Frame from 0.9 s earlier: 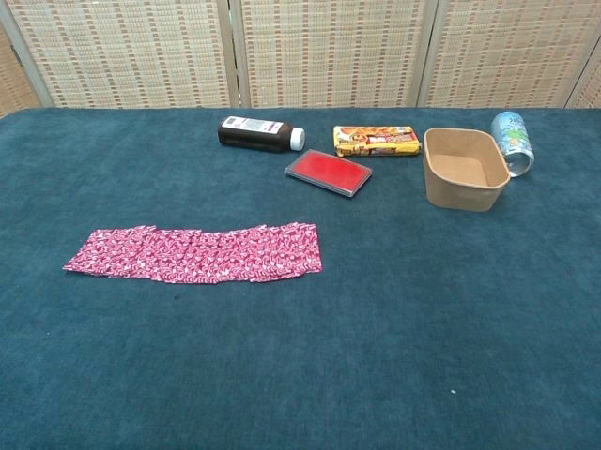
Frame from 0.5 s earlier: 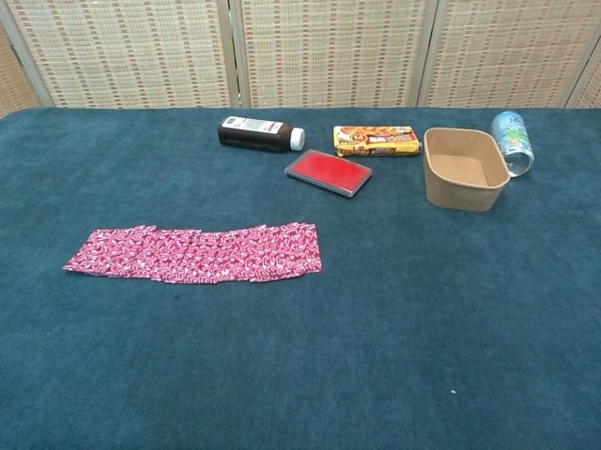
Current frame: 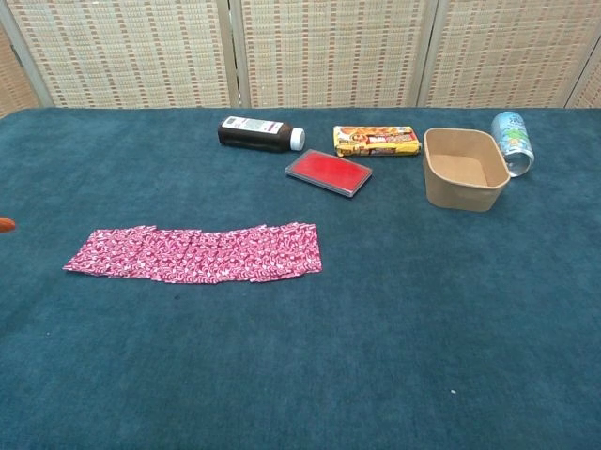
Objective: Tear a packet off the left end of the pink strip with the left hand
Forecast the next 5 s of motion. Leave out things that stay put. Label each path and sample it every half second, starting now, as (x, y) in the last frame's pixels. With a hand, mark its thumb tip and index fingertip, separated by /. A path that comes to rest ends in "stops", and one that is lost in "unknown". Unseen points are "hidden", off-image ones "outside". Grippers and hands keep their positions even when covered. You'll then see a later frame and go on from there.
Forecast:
pink patterned packet: (97, 251) (97, 251) (97, 251) (94, 251) (82, 251) (80, 250) (76, 252) (47, 253) (14, 262) hidden hidden
left robot hand: (0, 286)/(15, 225) (15, 299)/(81, 236) (15, 312)/(104, 248) (5, 319)/(94, 256) (1, 308)/(60, 252) (0, 302)/(64, 245) (0, 303)/(65, 255) (0, 305)/(34, 263) outside (23, 305)/(110, 235) (34, 314)/(120, 254)

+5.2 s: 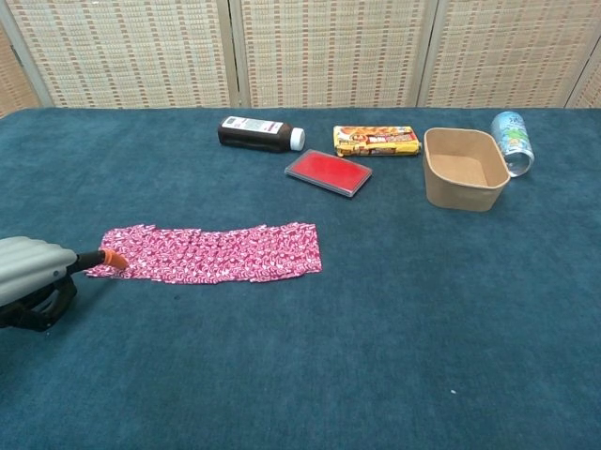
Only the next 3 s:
pink patterned packet: (116, 251) (95, 243) (73, 237) (70, 235) (65, 232) (42, 224) (39, 223)
left robot hand: (41, 321)/(127, 266) (21, 308)/(103, 256) (8, 295)/(82, 245) (3, 283)/(69, 235) (5, 285)/(66, 238) (0, 272)/(44, 224) (0, 255)/(61, 195)

